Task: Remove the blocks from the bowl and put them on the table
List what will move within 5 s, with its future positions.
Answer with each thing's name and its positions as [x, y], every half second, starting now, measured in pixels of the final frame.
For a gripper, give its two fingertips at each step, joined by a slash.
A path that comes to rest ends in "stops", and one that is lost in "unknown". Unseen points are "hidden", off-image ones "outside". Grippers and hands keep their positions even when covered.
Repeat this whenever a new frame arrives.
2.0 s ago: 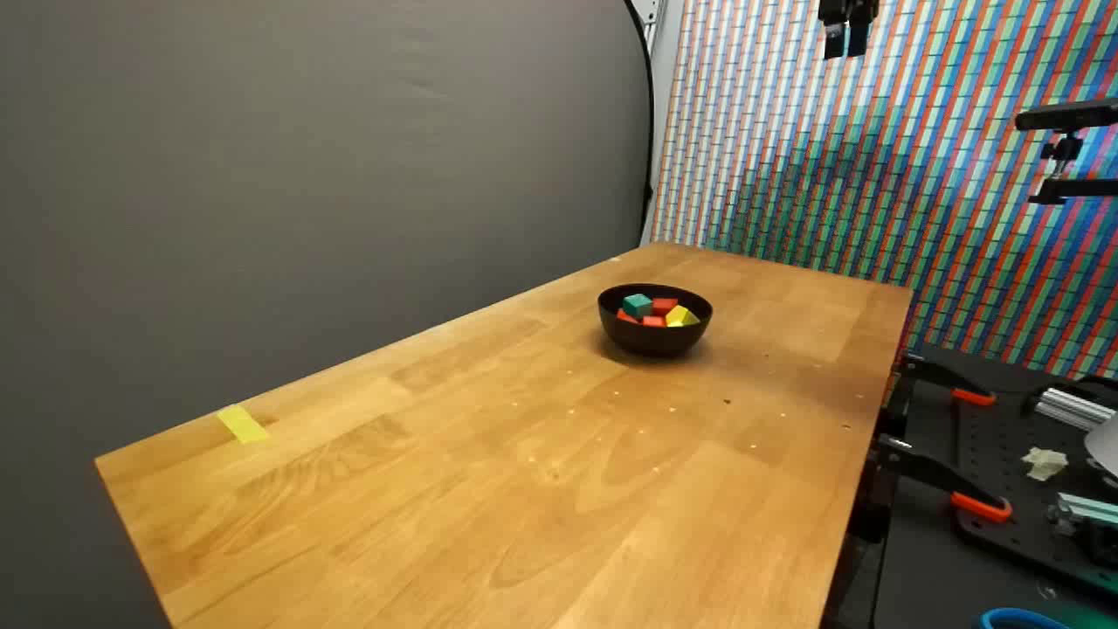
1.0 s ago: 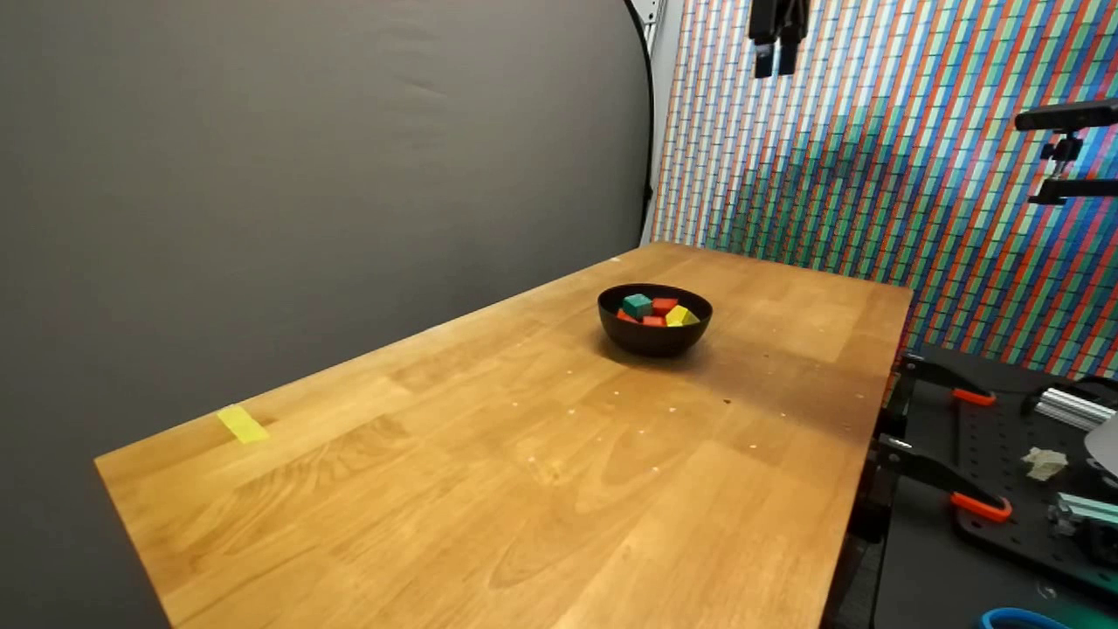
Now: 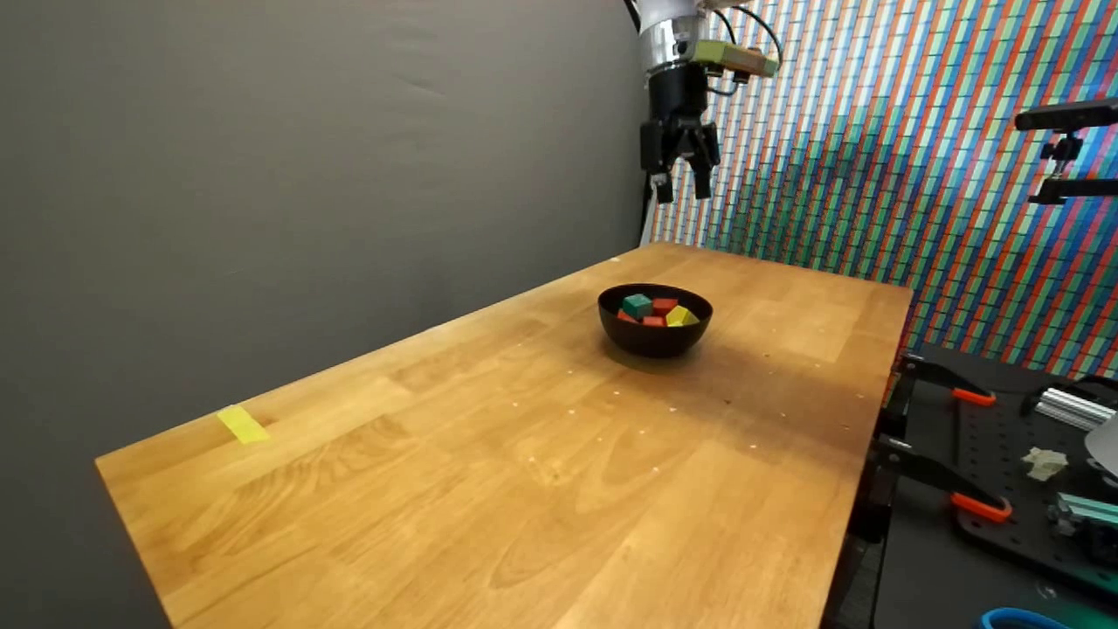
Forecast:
green block: [638, 306] [638, 306] [638, 306] [635, 306] [632, 306] [629, 305] [639, 298] [648, 290] [644, 284] [604, 282] [554, 329]
green block: hidden hidden hidden hidden hidden hidden hidden hidden [662, 313] [642, 319] [638, 320]
gripper: [703, 200]/[669, 205] [688, 252]/[648, 259] [662, 273]/[621, 279] [655, 282]/[614, 289] [641, 304]/[602, 313] [636, 315]/[613, 322] [648, 308]/[633, 312] [661, 293]/[646, 297] [661, 267]/[647, 269] [618, 259]/[606, 260] [551, 310]/[542, 316]

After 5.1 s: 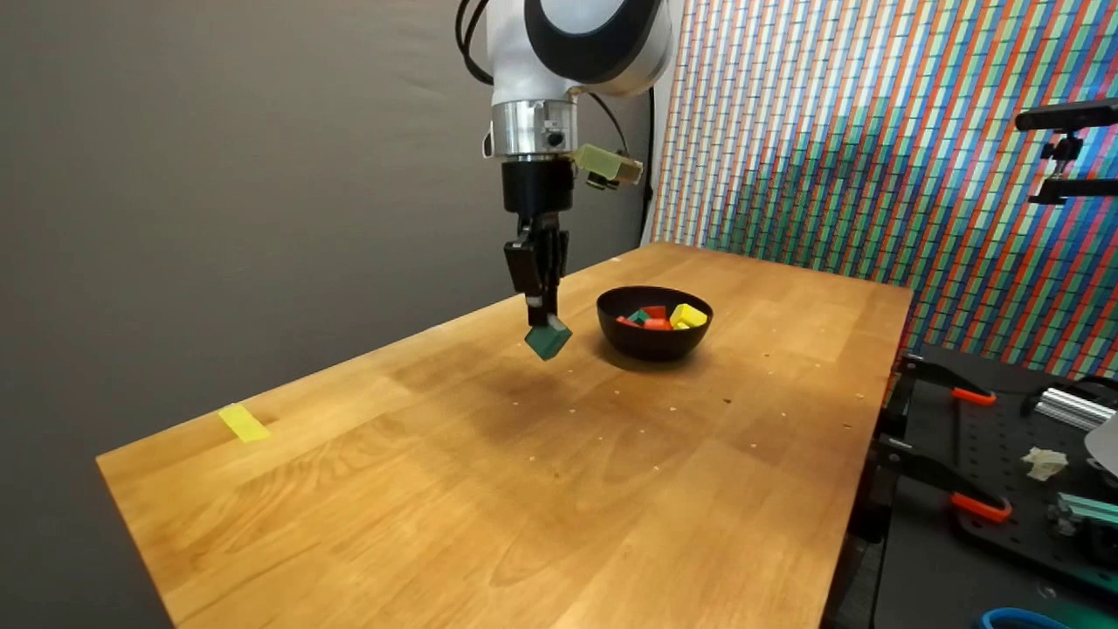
green block: [547, 337] [517, 390] stops
gripper: [548, 317]/[540, 325] [557, 306]/[542, 321] [618, 238]/[597, 253] [687, 273]/[658, 283] [691, 289]/[662, 302] [696, 302]/[671, 321] [696, 320]/[678, 334] [686, 315]/[678, 322] [684, 279]/[681, 281] [694, 288]/[676, 300] [689, 294]/[662, 312]

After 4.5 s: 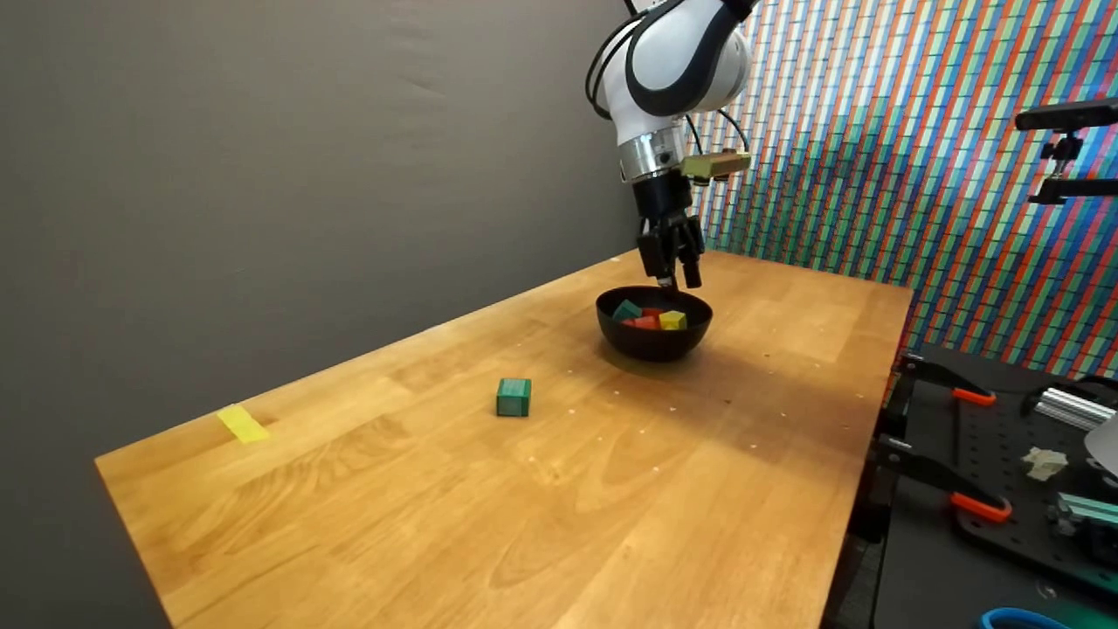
gripper: [694, 288]/[675, 301] [688, 295]/[662, 313] [686, 300]/[659, 316] [687, 300]/[659, 316] [691, 301]/[663, 314] [694, 306]/[668, 317] [695, 312]/[670, 326] [692, 322]/[678, 333] [685, 325]/[681, 327] [680, 301]/[672, 306] [671, 295]/[643, 305]

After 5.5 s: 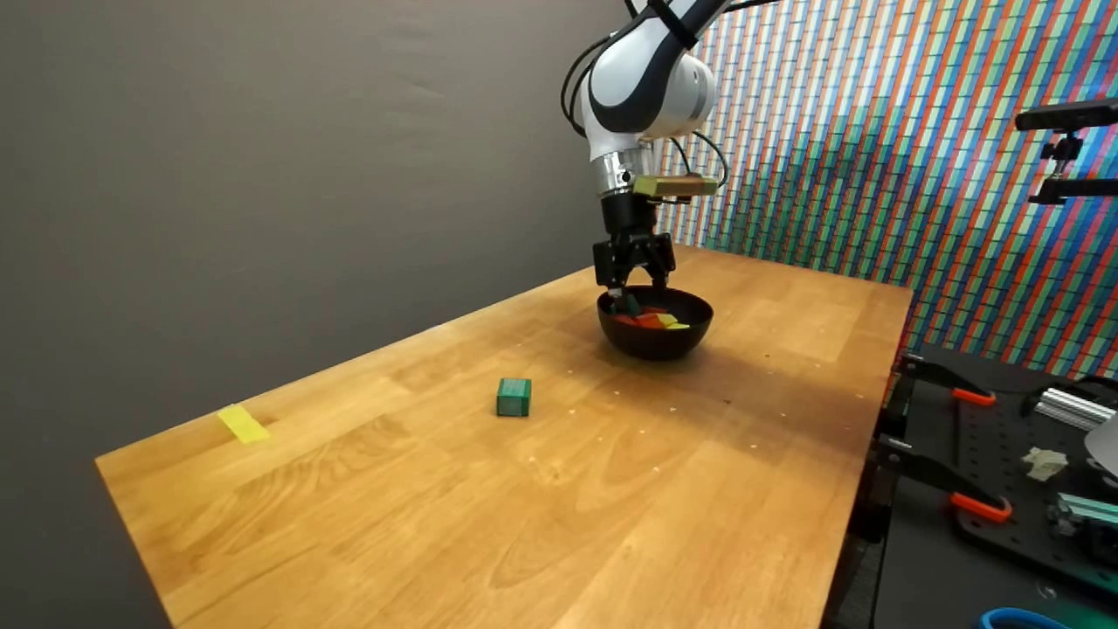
orange block: [648, 321] [650, 321] [654, 317] [685, 284] [749, 275] [757, 321] stops
gripper: [661, 303]/[626, 313] [660, 318]/[641, 324] [660, 317]/[644, 320] [700, 267]/[681, 267] [768, 270]/[747, 269] [771, 304]/[737, 303] [767, 256]/[715, 258] [792, 217]/[748, 228] [783, 227]/[757, 244] [763, 220]/[745, 237] [695, 240]/[674, 257]

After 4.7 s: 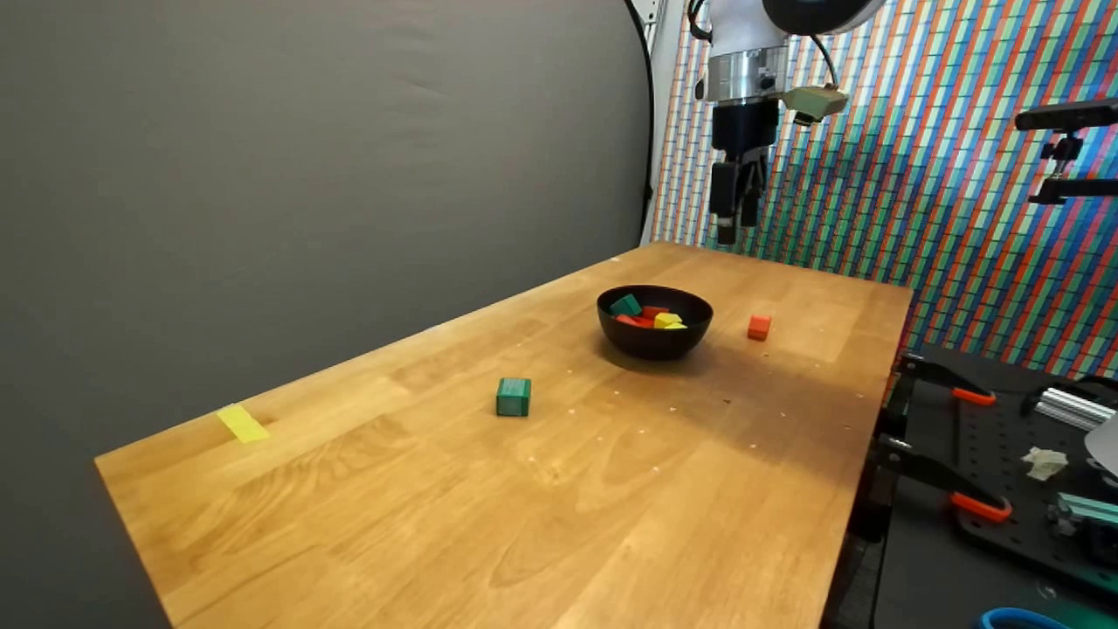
green block: [625, 308] [625, 308] [625, 308] [644, 310] [648, 311] [648, 311] [648, 311] [648, 311] [656, 299] [683, 254] [703, 222]
gripper: [747, 227]/[728, 244] [675, 248]/[654, 266] [640, 276]/[617, 295] [640, 311]/[623, 323] [646, 308]/[627, 319] [656, 291]/[636, 297] [662, 293]/[632, 303] [658, 306]/[637, 313] [654, 308]/[645, 311] [683, 220]/[673, 221] [711, 227]/[701, 231]

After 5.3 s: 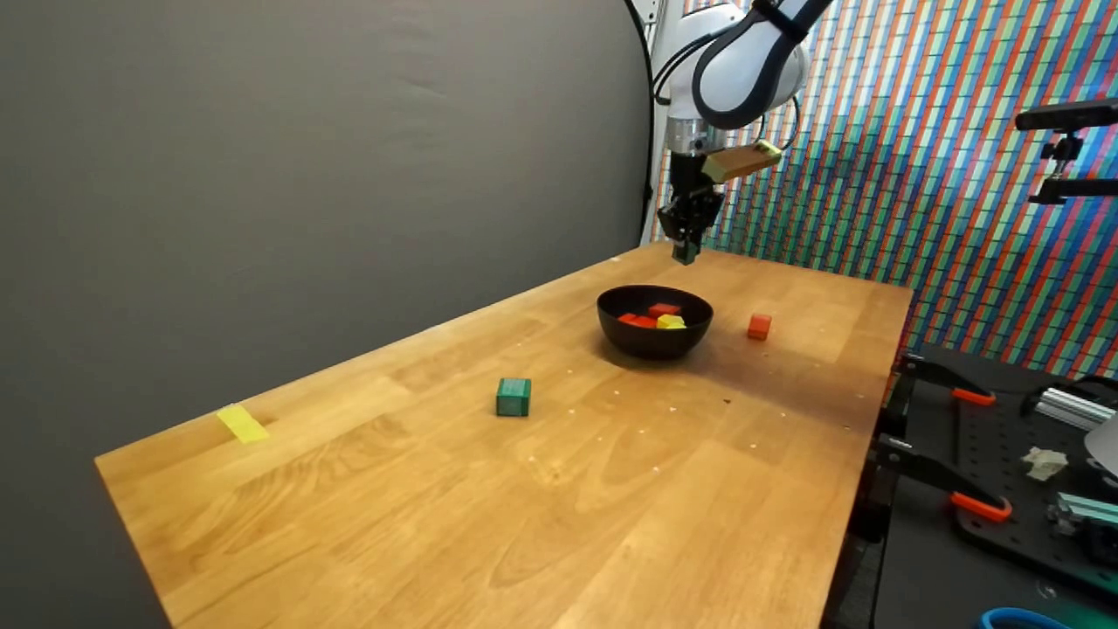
green block: [685, 252] [657, 275] [648, 283] stops
gripper: [693, 253]/[683, 258] [687, 277]/[670, 286] [672, 227]/[644, 238] [659, 206]/[637, 212] [637, 220]/[615, 219] [666, 245]/[646, 260] [684, 278]/[656, 293] [663, 318]/[627, 329] [664, 308]/[625, 316] [682, 301]/[641, 309] [691, 313]/[651, 324]

